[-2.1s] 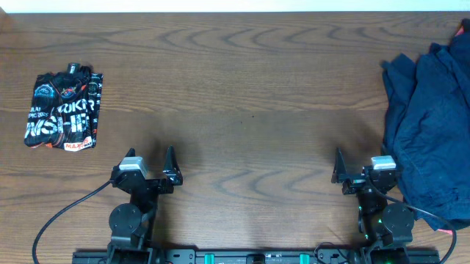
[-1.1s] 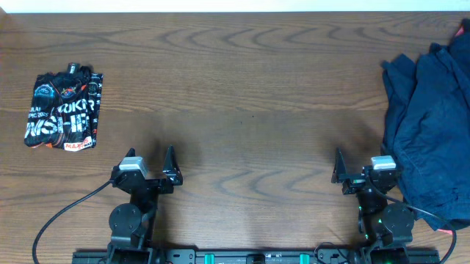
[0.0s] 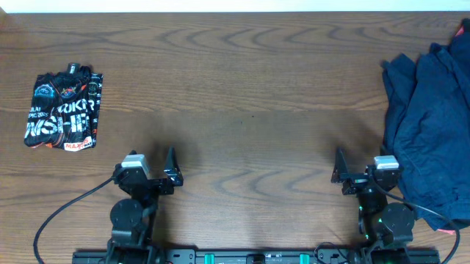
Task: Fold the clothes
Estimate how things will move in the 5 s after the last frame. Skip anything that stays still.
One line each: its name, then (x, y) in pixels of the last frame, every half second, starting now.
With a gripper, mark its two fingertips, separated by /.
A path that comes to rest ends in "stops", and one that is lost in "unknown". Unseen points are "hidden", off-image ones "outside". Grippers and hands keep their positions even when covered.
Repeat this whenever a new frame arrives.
navy blue shorts: (432, 133) (432, 133) (432, 133) (432, 133) (433, 132) (406, 127) (360, 120) (351, 117) (348, 116) (345, 116) (320, 116)
robot's left gripper: (136, 152)/(172, 149) (132, 145)/(170, 140) (135, 142)/(173, 136) (135, 142)/(173, 136) (135, 142)/(173, 136) (135, 142)/(173, 136) (135, 139)/(173, 133) (157, 138)/(192, 135) (218, 146)/(248, 147) (252, 146)/(275, 147) (211, 129)/(211, 129)
robot's right gripper: (339, 149)/(379, 147) (349, 140)/(391, 142) (361, 98)/(402, 103) (399, 114)/(421, 123) (406, 124)/(406, 124) (386, 100)/(386, 100) (260, 68)/(279, 62) (318, 97)/(355, 102) (363, 108)/(403, 120) (363, 115)/(403, 127) (362, 118)/(403, 130)

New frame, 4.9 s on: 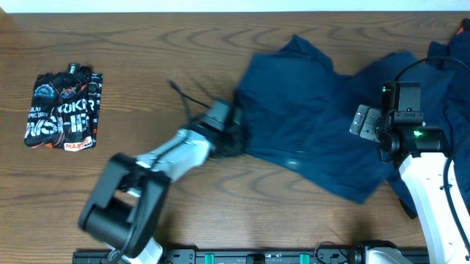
navy blue shorts: (334, 117) (263, 113) (234, 111) (234, 111) (231, 116) (226, 120) (224, 117) (224, 117) (223, 118) (223, 119) (237, 110)
robot's left gripper: (236, 146)/(237, 146) (135, 122)/(165, 104) (181, 187)/(211, 173) (201, 193)/(224, 180) (206, 189)/(207, 188) (176, 180)/(176, 179) (172, 177)/(173, 176) (172, 177)/(173, 177) (172, 180)/(173, 179) (172, 184)/(173, 183) (190, 174)/(190, 173)
robot's right gripper: (362, 118)/(403, 130) (359, 119)/(400, 130) (343, 140)/(381, 149) (331, 138)/(359, 152) (346, 149)/(346, 149) (339, 169)/(340, 169) (308, 176)/(318, 186) (300, 183)/(311, 197) (310, 175)/(321, 192) (317, 173)/(318, 175) (365, 138)/(365, 138)

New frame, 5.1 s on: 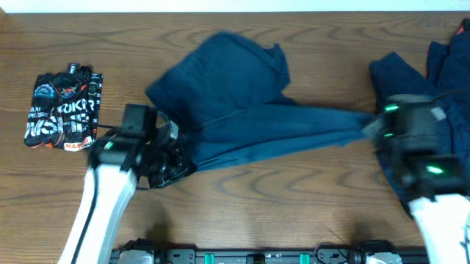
navy blue shorts: (241, 108) (270, 137) (263, 133) (240, 137) (222, 141) (218, 141) (214, 141) (222, 131) (224, 129) (222, 128) (219, 126)
robot's left gripper: (192, 170)/(193, 170) (177, 169)/(178, 169) (158, 150)/(159, 150) (148, 146)/(159, 140) (123, 144)/(139, 129) (151, 150)/(169, 140) (155, 165)/(173, 156) stops
robot's right gripper: (385, 124)/(385, 124) (393, 94)/(393, 94) (323, 72)/(323, 72) (279, 102)/(289, 101) (311, 104)/(344, 110) (284, 134)/(312, 138) (260, 152)/(264, 152) (287, 84)/(308, 86) (307, 144)/(322, 145) (278, 136)/(299, 138) (270, 123)/(288, 125)

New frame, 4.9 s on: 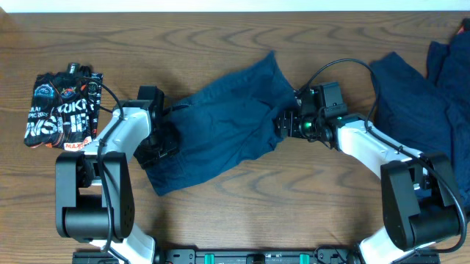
navy blue shorts: (219, 126) (220, 128) (222, 129) (224, 130) (225, 130) (226, 131) (226, 131) (226, 131) (225, 132) (224, 132) (231, 128)
robot's left gripper: (152, 164)/(169, 156) (152, 164)/(169, 156) (159, 161)/(162, 159) (159, 160)/(160, 159) (159, 160)/(160, 159) (159, 160)/(160, 159) (159, 160)/(160, 159) (158, 163)/(158, 163) (123, 155)/(156, 136) (137, 167)/(165, 149) (168, 143)/(169, 143)
robot's right gripper: (272, 124)/(291, 126) (265, 130)/(274, 131) (283, 138)/(283, 138) (346, 134)/(346, 134) (304, 141)/(312, 143) (291, 132)/(300, 133) (316, 138)/(316, 138) (354, 136)/(355, 137) (302, 103)/(308, 102) (268, 118)/(273, 116) (275, 121)/(278, 120)

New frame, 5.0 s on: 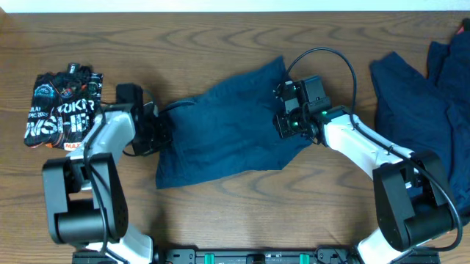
navy blue shorts: (231, 128) (224, 128) (208, 127) (201, 128) (215, 124) (230, 126) (237, 125) (239, 124) (252, 123) (269, 121) (285, 119)
robot's left gripper: (167, 144)/(169, 144) (164, 131)/(165, 131) (155, 110)/(157, 110) (156, 113)/(158, 112) (172, 105)/(174, 105) (228, 95)/(229, 95) (238, 104)/(257, 100) (188, 88)/(207, 82) (190, 132)/(207, 127) (196, 167)/(214, 162) (199, 79)/(225, 77)
robot's right gripper: (274, 121)/(278, 120) (264, 115)/(264, 115) (214, 156)/(215, 156) (225, 142)/(228, 141) (273, 131)/(274, 131) (255, 148)/(255, 147) (274, 156)/(276, 156) (295, 96)/(300, 96) (252, 158)/(254, 158) (293, 135)/(299, 135) (312, 100)/(323, 101)

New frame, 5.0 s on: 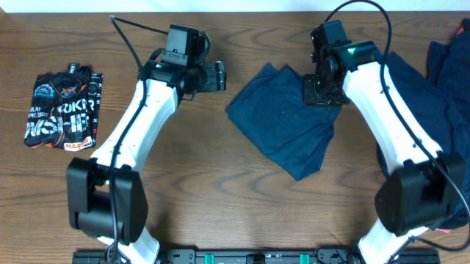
navy blue shorts: (286, 119) (286, 130) (283, 140) (283, 140) (285, 141) (284, 137) (231, 105) (138, 86) (84, 77) (107, 83) (116, 88)
robot's left gripper: (201, 78)/(226, 77) (241, 125)/(246, 125) (232, 154)/(250, 151) (226, 128)/(253, 128) (229, 125)/(256, 127) (263, 136)/(265, 136) (188, 85)/(188, 85) (78, 56)/(79, 55) (59, 66)/(59, 65) (92, 76)/(92, 75) (104, 88)/(105, 87)
robot's right gripper: (309, 100)/(322, 101) (302, 103)/(321, 103) (320, 102)/(340, 104) stops

